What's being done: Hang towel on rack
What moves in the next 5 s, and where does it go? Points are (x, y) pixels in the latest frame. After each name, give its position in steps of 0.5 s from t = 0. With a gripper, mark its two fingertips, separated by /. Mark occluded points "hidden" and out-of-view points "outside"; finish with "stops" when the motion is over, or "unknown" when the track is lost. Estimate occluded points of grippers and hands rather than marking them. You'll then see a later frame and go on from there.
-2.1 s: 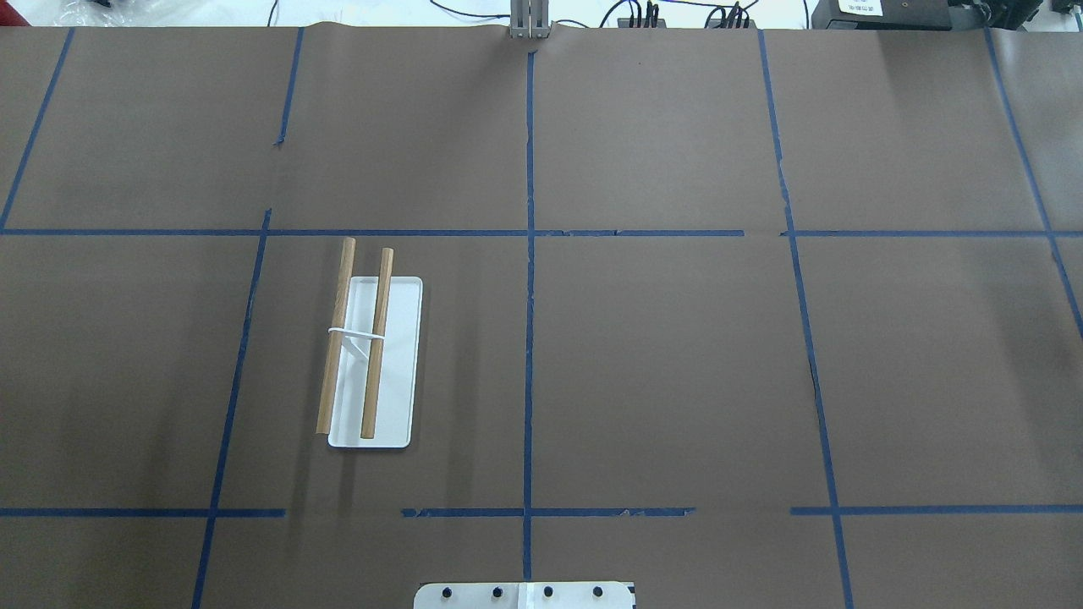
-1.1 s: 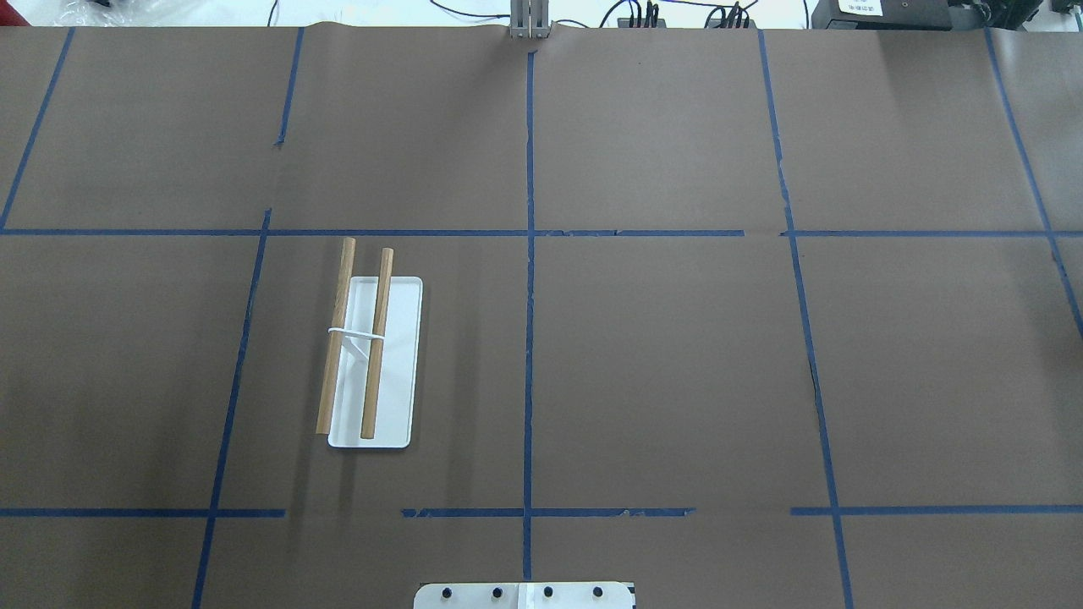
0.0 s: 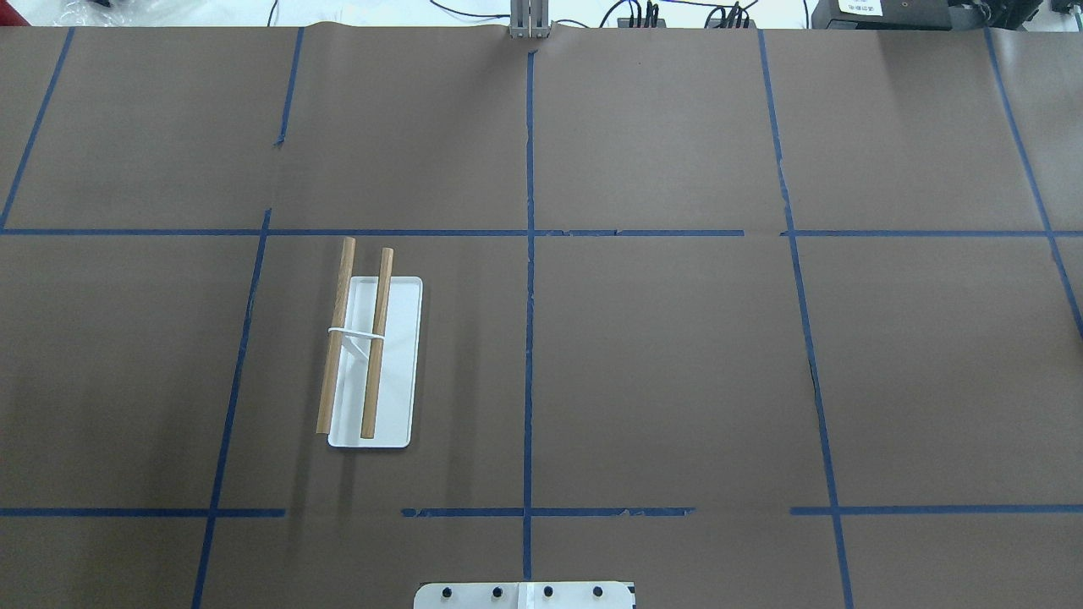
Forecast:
purple towel: hidden hidden hidden hidden hidden hidden hidden (763, 46) (648, 104) (536, 183) (484, 199)
robot's left gripper: outside outside outside outside outside outside outside outside (78, 107)/(125, 79) (248, 128)/(291, 82) (379, 193)/(425, 145)
robot's right gripper: outside outside outside outside outside outside (894, 47)/(901, 45) (782, 21)/(788, 22) (661, 98)/(668, 99) (537, 182)/(544, 182) (491, 188)/(500, 188)

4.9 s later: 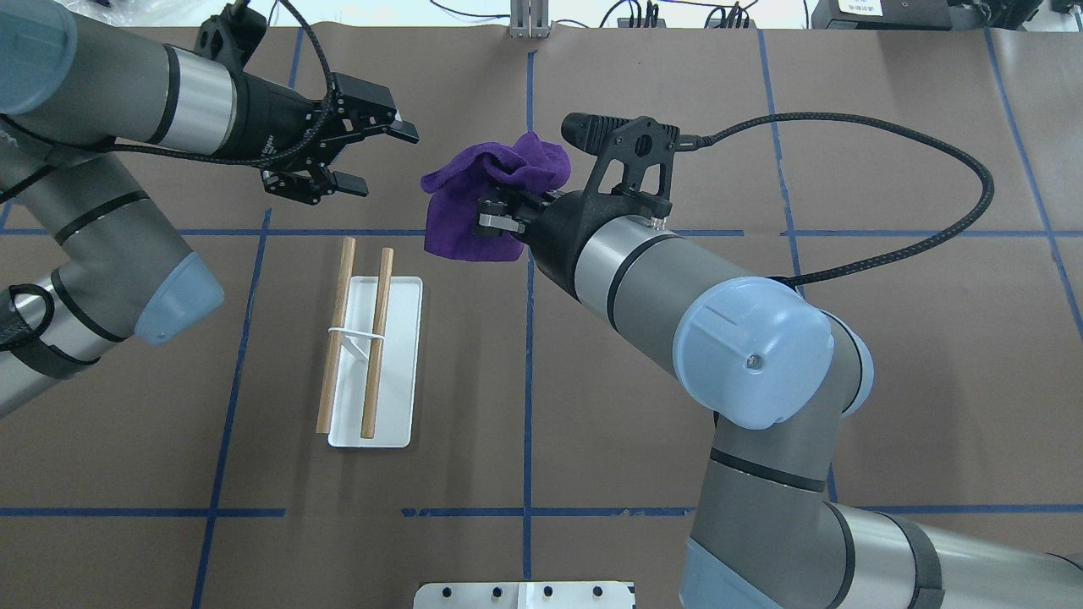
purple towel: (487, 198) (467, 207) (461, 210) (458, 211) (457, 211) (456, 215) (460, 241) (438, 222) (458, 211) (483, 239) (461, 294)
robot's left gripper: (368, 188)/(414, 141) (418, 192)/(465, 139) (431, 189)/(479, 134) (441, 201)/(488, 151) (469, 198)/(479, 188) (470, 197)/(471, 196) (462, 185)/(462, 184) (458, 172)/(459, 171) (462, 129)/(463, 128) (489, 160)/(490, 159) (457, 211)/(458, 210)
robot's right gripper: (495, 189)/(503, 189) (473, 198)/(481, 198) (464, 204)/(472, 204) (461, 203)/(470, 203) (462, 203)/(470, 203) (457, 204)/(469, 204) (439, 220)/(516, 218) (520, 202)/(604, 191) (686, 138)/(763, 124) (828, 113)/(910, 91) (1041, 128)/outside

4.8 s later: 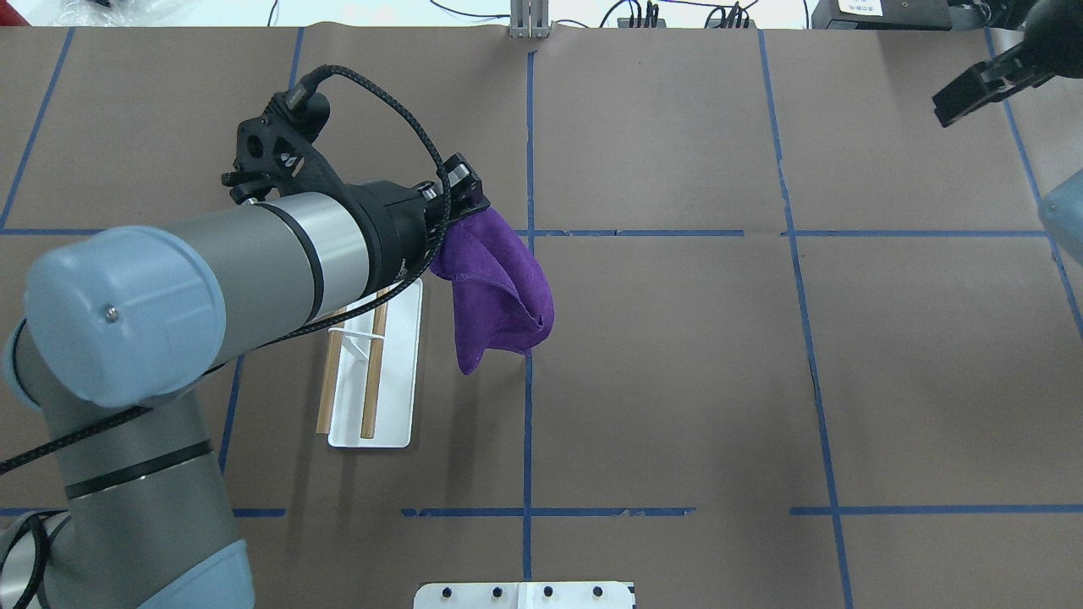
purple towel: (494, 288) (414, 303) (370, 301) (339, 298) (337, 298) (342, 301) (346, 303) (358, 306) stops
robot's left gripper: (483, 200)/(484, 199) (402, 224)/(403, 224) (297, 241)/(298, 241) (224, 251)/(226, 250) (202, 265)/(242, 254) (198, 268)/(277, 256) (211, 273)/(289, 262) (238, 323)/(315, 316) (226, 319)/(305, 316) (118, 222)/(203, 236) outside/(27, 167)
robot's right gripper: (943, 119)/(1027, 83) outside outside outside outside outside outside outside outside outside outside

